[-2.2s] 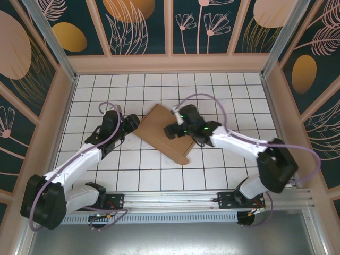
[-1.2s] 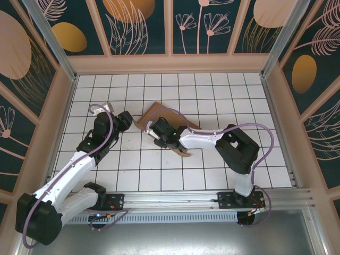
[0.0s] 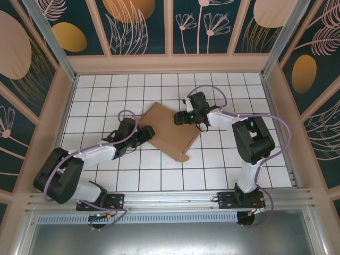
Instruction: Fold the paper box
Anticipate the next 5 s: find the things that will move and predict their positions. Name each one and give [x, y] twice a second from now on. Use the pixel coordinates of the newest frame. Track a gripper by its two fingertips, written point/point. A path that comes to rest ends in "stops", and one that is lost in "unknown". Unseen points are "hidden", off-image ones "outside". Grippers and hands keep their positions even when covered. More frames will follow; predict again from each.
brown cardboard box: [168, 131] [167, 140] [167, 140] [166, 141] [165, 142] [164, 144] [165, 147] [167, 139] [166, 135] stops
robot's left gripper: [144, 137]/[153, 131] [145, 136]/[152, 131] [146, 135]/[150, 133] [146, 138]/[149, 136] [144, 139]/[147, 137] [144, 138]/[146, 137] [135, 133]/[142, 128] [134, 114]/[146, 118] [137, 119]/[142, 131] [143, 119]/[144, 131] [144, 121]/[143, 132]
robot's right gripper: [176, 120]/[189, 118] [176, 133]/[187, 133] [177, 128]/[187, 130] [177, 125]/[186, 129] [173, 129]/[180, 132] [166, 133]/[172, 136] [171, 136]/[174, 139] [174, 127]/[177, 130] [175, 123]/[176, 127] [173, 124]/[174, 127] [171, 124]/[172, 128]

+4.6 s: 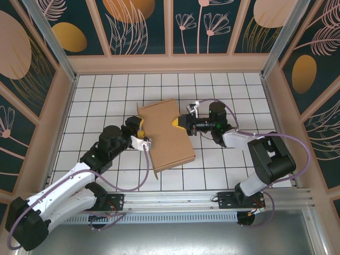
brown cardboard box: [166, 135] [165, 134] [164, 130] [166, 132] [167, 137] [168, 139] [167, 137] [164, 139] [162, 142] [168, 138] [164, 142]
robot's left gripper: [144, 120]/[144, 131] [144, 119]/[143, 132] [140, 112]/[142, 123] [142, 114]/[143, 126] [147, 123]/[144, 134] [149, 127]/[145, 138] [149, 127]/[146, 138] [153, 132]/[151, 139] [151, 134]/[149, 139] [151, 132]/[151, 141] [155, 137]/[155, 147]
robot's right gripper: [172, 124]/[174, 128] [171, 123]/[172, 128] [172, 116]/[171, 121] [173, 119]/[172, 124] [174, 124]/[174, 130] [175, 125]/[176, 130] [175, 121]/[175, 126] [171, 125]/[170, 129] [175, 117]/[175, 126] [199, 110]/[216, 113] [203, 109]/[221, 111]

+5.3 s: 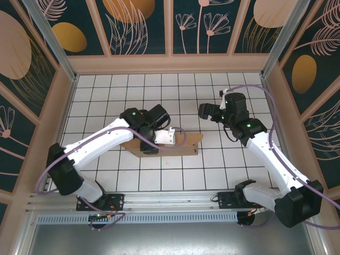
robot's left gripper: [154, 139]/[154, 150] [163, 135]/[161, 154] [164, 128]/[163, 148] [161, 119]/[163, 142] [142, 97]/[159, 108] [148, 116]/[149, 116] [151, 119]/[151, 119] [153, 123]/[153, 123] [152, 133]/[153, 133] stops
robot's right gripper: [202, 108]/[220, 110] [199, 110]/[217, 111] [198, 110]/[216, 111] [196, 106]/[213, 105] [196, 104]/[213, 102] [176, 127]/[176, 127] [173, 133]/[173, 133] [174, 141]/[174, 141] [173, 140]/[173, 140] [176, 128]/[187, 125] [194, 127]/[206, 129]

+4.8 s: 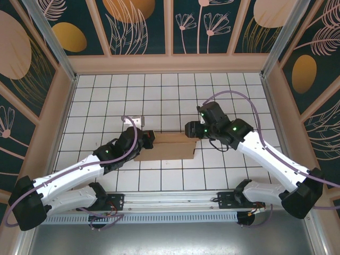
robot's left gripper: [152, 132]/[153, 132] [152, 132]/[152, 132] [152, 132]/[152, 132] [152, 132]/[152, 132] [152, 132]/[152, 132] [148, 131]/[149, 131] [148, 131]/[149, 131] [150, 131]/[150, 131] [149, 132]/[150, 132] [147, 134]/[150, 134] [119, 131]/[131, 129]
robot's right gripper: [188, 129]/[199, 129] [193, 130]/[207, 131] [192, 132]/[204, 133] [193, 134]/[202, 134] [189, 135]/[196, 136] [186, 134]/[190, 135] [186, 133]/[192, 135] [170, 130]/[174, 128] [163, 141]/[166, 139] stops

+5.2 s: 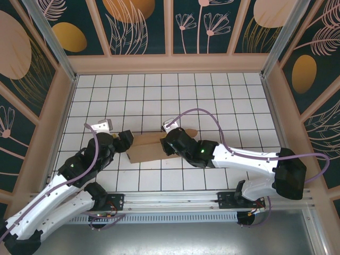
robot's left gripper: [116, 135]/[129, 132] [116, 141]/[132, 136] [112, 136]/[129, 131] [120, 135]/[137, 132] [121, 138]/[137, 133] [123, 137]/[136, 132] [125, 138]/[136, 134] [128, 136]/[137, 132] stops
robot's right gripper: [163, 138]/[166, 137] [163, 139]/[166, 137] [162, 138]/[165, 137] [162, 138]/[164, 137] [161, 138]/[163, 137] [161, 138]/[163, 137] [163, 139]/[165, 138] [164, 139]/[166, 138] [166, 136]/[175, 133] [185, 130]/[196, 131] [185, 135]/[194, 138]

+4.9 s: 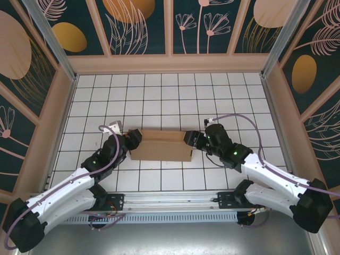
brown cardboard box: [161, 146] [163, 138] [164, 130] [166, 120] [167, 116] stops
robot's left gripper: [129, 135]/[138, 131] [127, 135]/[134, 132] [130, 128]/[136, 125] [134, 112]/[139, 109] [137, 105]/[142, 102] [135, 105]/[145, 100] [131, 102]/[146, 95] [124, 99]/[140, 93] [108, 90]/[130, 90] [119, 91]/[133, 100] [125, 99]/[132, 108]
robot's right gripper: [186, 136]/[195, 139] [184, 132]/[191, 135] [186, 124]/[193, 127] [191, 110]/[197, 113] [192, 104]/[198, 108] [190, 103]/[197, 108] [191, 100]/[200, 107] [197, 96]/[208, 103] [211, 89]/[224, 92] [196, 98]/[203, 89] [197, 101]/[201, 92]

